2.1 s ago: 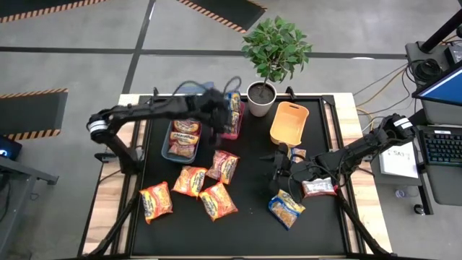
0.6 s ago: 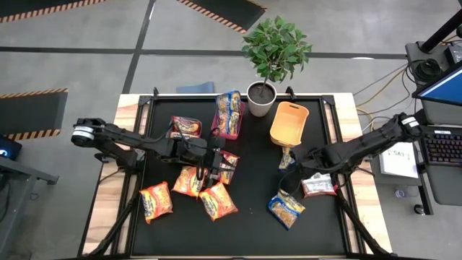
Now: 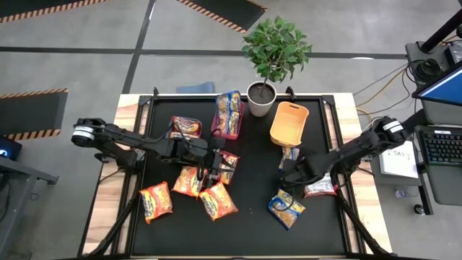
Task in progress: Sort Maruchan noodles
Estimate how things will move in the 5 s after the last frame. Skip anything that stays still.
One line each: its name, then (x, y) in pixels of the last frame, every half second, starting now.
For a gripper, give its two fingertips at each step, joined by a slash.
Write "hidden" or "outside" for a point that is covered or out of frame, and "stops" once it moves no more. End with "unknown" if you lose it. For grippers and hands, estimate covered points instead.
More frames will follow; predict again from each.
blue noodle packet: (290, 157) (281, 159) (264, 163) (258, 165) stops
left gripper: (235, 168)/(235, 170) (235, 168)/(235, 170) (236, 168)/(235, 170) (238, 168)/(237, 171) (241, 170)/(240, 173) (246, 172)/(245, 174) (252, 174)/(251, 177) stops
right gripper: (286, 160)/(280, 171) (276, 163)/(272, 171) (264, 166)/(260, 174) (262, 165)/(259, 174) (265, 163)/(263, 172) (268, 161)/(267, 172) (271, 162)/(269, 172) (270, 161)/(268, 172) (269, 161)/(267, 171) (265, 162)/(264, 170) (260, 164)/(261, 170)

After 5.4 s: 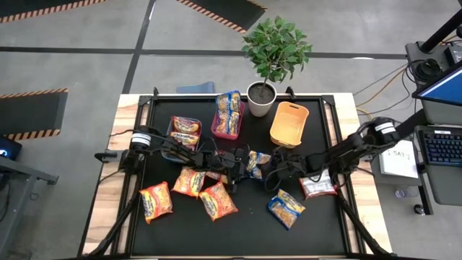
blue noodle packet: (257, 165) (256, 165) (256, 157) (257, 144) (255, 132) (254, 125) (254, 119) (254, 120) (253, 121) (247, 121) (236, 118)
left gripper: (253, 173)/(253, 176) (251, 172)/(250, 175) (238, 147)/(237, 150) (225, 115)/(224, 119) (226, 101)/(225, 111) (226, 101)/(225, 112) (225, 106)/(223, 115) (225, 108)/(222, 115) (225, 109)/(223, 114) (226, 107)/(224, 110) (227, 100)/(225, 104)
right gripper: (257, 165)/(258, 169) (256, 163)/(258, 167) (257, 156)/(258, 159) (257, 144)/(257, 147) (255, 131)/(255, 134) (254, 124)/(255, 127) (254, 118)/(255, 121) (254, 119)/(254, 122) (252, 120)/(253, 123) (246, 120)/(247, 123) (234, 119)/(235, 122)

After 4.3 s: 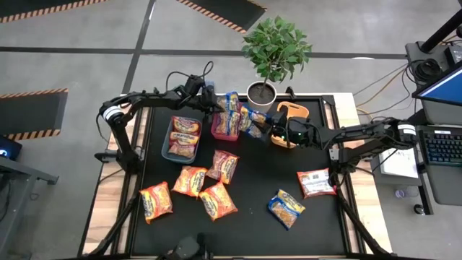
blue noodle packet: (252, 122) (240, 119) (229, 116) (227, 116) (227, 118) (226, 121) (226, 122) (227, 122) stops
blue noodle packet: (227, 123) (227, 117) (227, 112) stops
left gripper: (225, 109)/(223, 113) (227, 103)/(225, 106) (228, 97)/(226, 100) (226, 98)/(225, 101) (223, 101)/(222, 104) (223, 106)/(221, 109) (223, 104)/(222, 107) stops
right gripper: (251, 121)/(252, 123) (239, 119)/(240, 122) (227, 118)/(228, 121) (224, 117)/(225, 120) (225, 118)/(226, 121) (226, 119)/(227, 122) (228, 121)/(227, 127) (229, 120)/(228, 129) (231, 118)/(230, 129) (233, 119)/(233, 131) (241, 123)/(242, 136)

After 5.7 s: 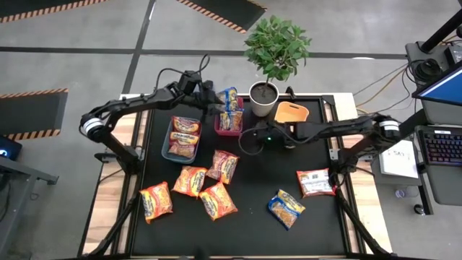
orange noodle packet with white back: (316, 183) (316, 183) (316, 183) (309, 180) (298, 174) (287, 168) (261, 175) (256, 178) stops
left gripper: (226, 103)/(224, 113) (229, 119)/(225, 127) (231, 134)/(227, 141) (233, 144)/(228, 150) (233, 149)/(229, 156) (234, 154)/(231, 161) (235, 156)/(233, 162) (243, 164)/(241, 169) (245, 170)/(243, 176) stops
right gripper: (253, 130)/(254, 142) (265, 149)/(271, 163) (277, 169)/(287, 183) (282, 174)/(292, 188) (283, 171)/(290, 183) (283, 168)/(287, 177) (267, 171)/(270, 180) (265, 168)/(268, 176) (265, 167)/(268, 175) (263, 170)/(266, 176) (257, 172)/(262, 176)

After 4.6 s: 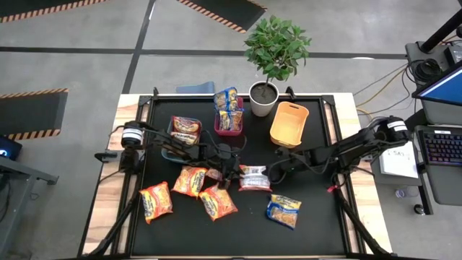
orange noodle packet with white back: (255, 178) (254, 177) (253, 176) (253, 175) (252, 173) (250, 173) (248, 173) (248, 171) (247, 169) (244, 164) (243, 160)
left gripper: (245, 173)/(243, 178) (246, 172)/(244, 177) (245, 168)/(243, 173) (235, 160)/(233, 166) (215, 149)/(211, 158) (198, 146)/(196, 155) (198, 146)/(196, 155) (200, 148)/(198, 155) stops
right gripper: (262, 171)/(266, 176) (256, 172)/(261, 176) (253, 171)/(257, 175) (252, 170)/(255, 173) (252, 169)/(254, 172) (250, 168)/(252, 171) (249, 168)/(251, 171) (249, 167)/(251, 170) (248, 165)/(250, 168) (246, 162)/(248, 165) (245, 160)/(247, 163)

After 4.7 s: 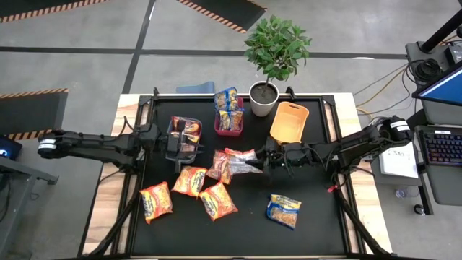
orange noodle packet with white back: (243, 161) (242, 159) (242, 155) (246, 150) (248, 150) (248, 152) (247, 153) (242, 158) (219, 175) (205, 187) (204, 190)
left gripper: (205, 147)/(204, 153) (200, 146)/(198, 154) (206, 145)/(204, 153) (216, 141)/(213, 153) (227, 139)/(224, 154) (236, 141)/(235, 156) (236, 145)/(236, 156) (230, 153)/(229, 158) (212, 171)/(210, 174) (201, 181)/(199, 183) (201, 181)/(199, 183)
right gripper: (245, 161)/(247, 163) (245, 160)/(247, 163) (245, 157)/(246, 160) (250, 153)/(250, 157) (254, 153)/(253, 157) (254, 154)/(253, 159) (255, 151)/(253, 161) (253, 149)/(252, 164) (242, 155)/(245, 168) (231, 162)/(237, 175) (220, 172)/(228, 187)

